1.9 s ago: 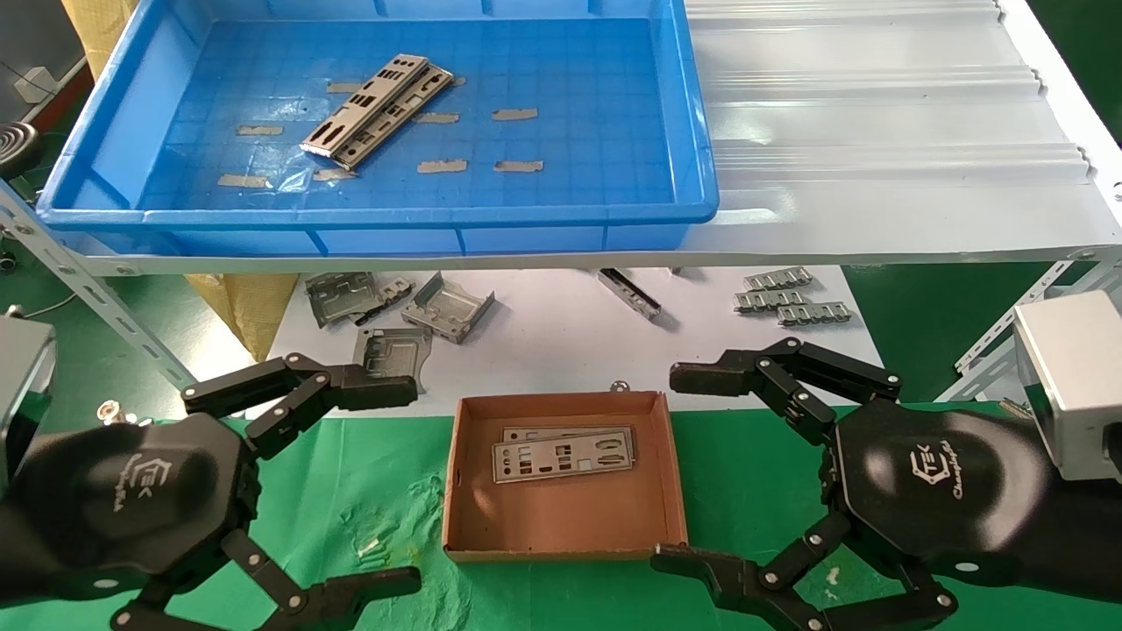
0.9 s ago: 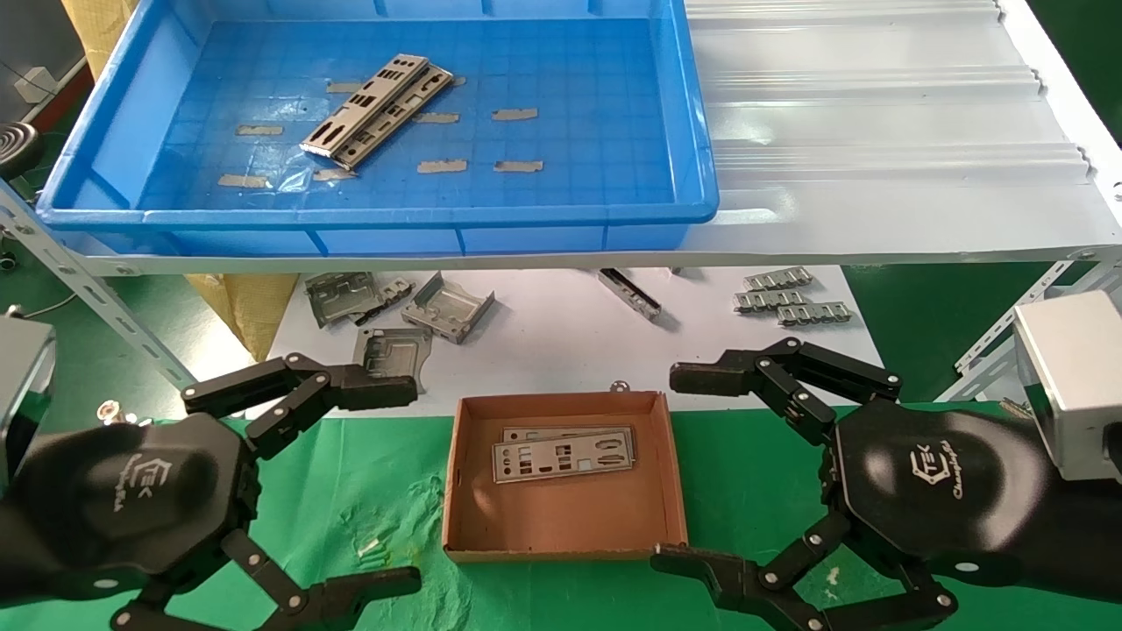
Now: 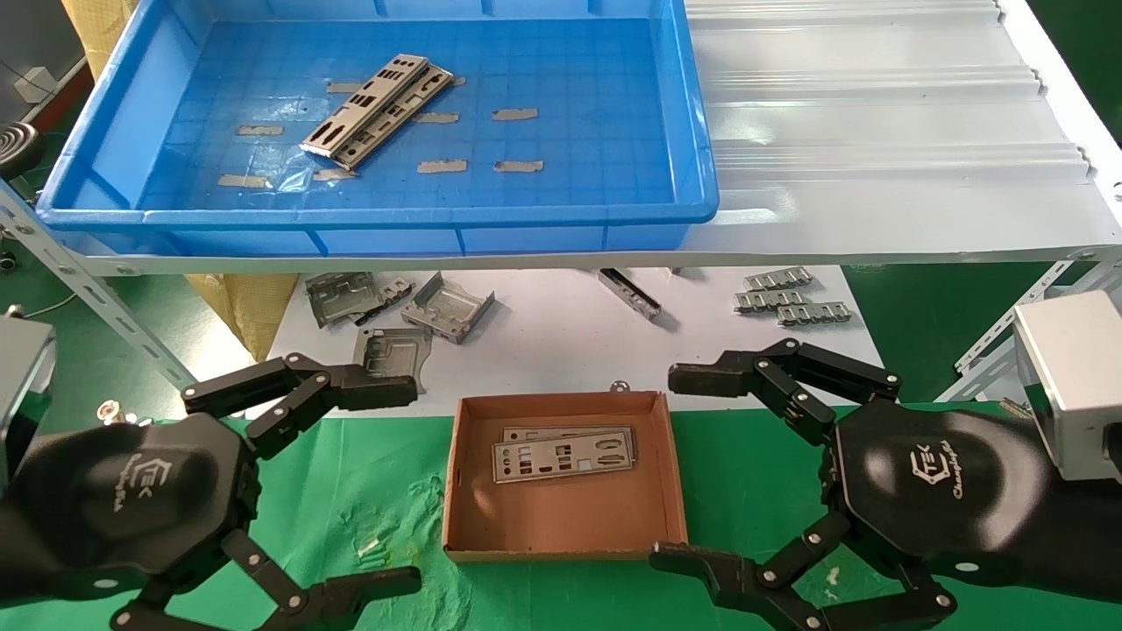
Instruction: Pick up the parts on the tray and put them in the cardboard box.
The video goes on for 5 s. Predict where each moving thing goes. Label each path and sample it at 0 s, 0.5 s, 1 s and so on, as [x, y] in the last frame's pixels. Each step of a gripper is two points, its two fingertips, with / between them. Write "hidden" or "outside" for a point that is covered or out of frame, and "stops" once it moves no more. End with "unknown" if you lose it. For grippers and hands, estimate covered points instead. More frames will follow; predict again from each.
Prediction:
robot's left gripper: [406, 562]/[405, 410] [406, 562]/[405, 410] [406, 562]/[405, 410] [406, 561]/[405, 409] [437, 370]/[417, 257] [415, 91]/[364, 41] [402, 79]/[345, 53] [421, 85]/[363, 62] [418, 92]/[368, 72] [406, 87]/[376, 75] [404, 61]/[381, 51]
robot's right gripper: [662, 563]/[668, 383] [651, 544]/[658, 394] [635, 503]/[640, 422] [631, 471]/[632, 449] stops

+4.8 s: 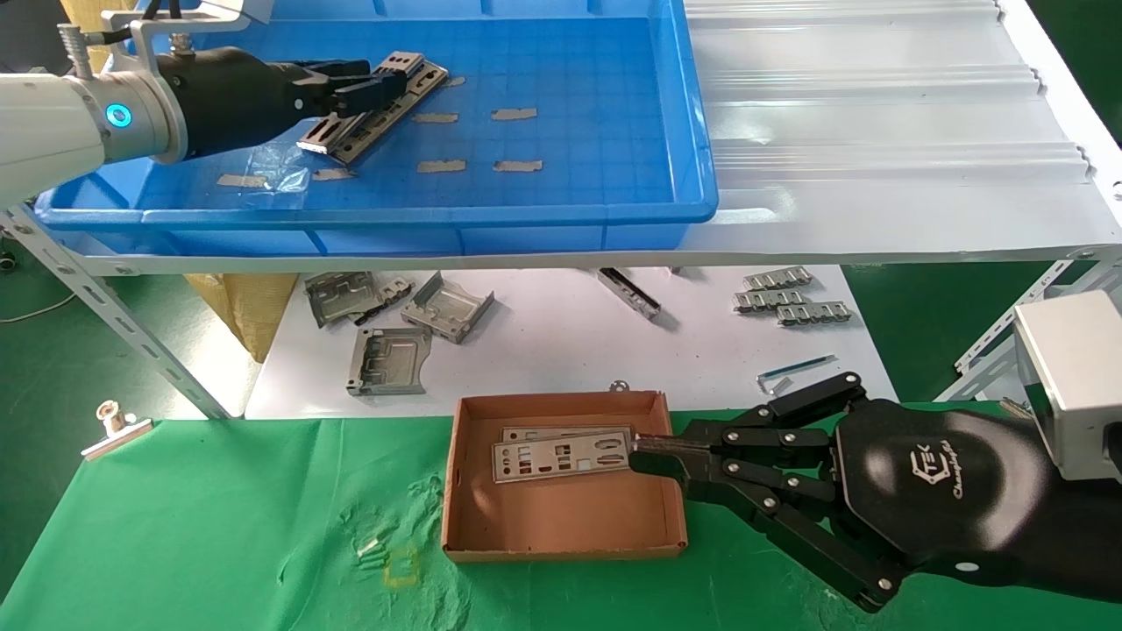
perforated metal plate: [361, 100] [368, 77] [416, 86] [458, 196] [497, 330] [547, 440] [558, 450] [558, 464] [552, 478] stops
robot's left gripper: [402, 73]/[379, 64] [413, 48]/[390, 37] [467, 64]/[447, 46] [530, 187]/[522, 154] [537, 354]/[536, 317] [570, 434]/[567, 404] [589, 461]/[585, 433] [591, 470]/[586, 431] [572, 485]/[559, 418] [558, 481]/[540, 401] [523, 458]/[504, 374]
robot's right gripper: [631, 465]/[631, 456] [631, 465]/[631, 456] [631, 465]/[631, 456] [631, 470]/[632, 450] [634, 500]/[639, 424] [651, 544]/[657, 394] [662, 563]/[668, 383] stops

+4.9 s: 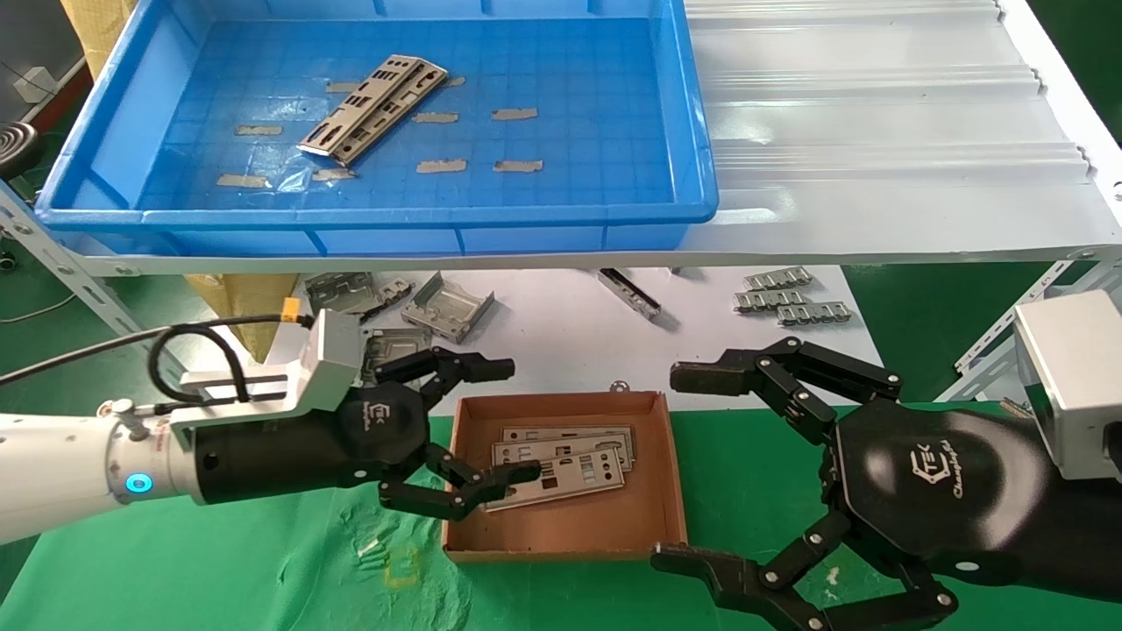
robot's left gripper: [531, 462]/[512, 379] [488, 453]/[470, 360] [443, 478]/[431, 365] [407, 558]/[406, 408] [402, 573]/[403, 416] [404, 566]/[404, 412] stops

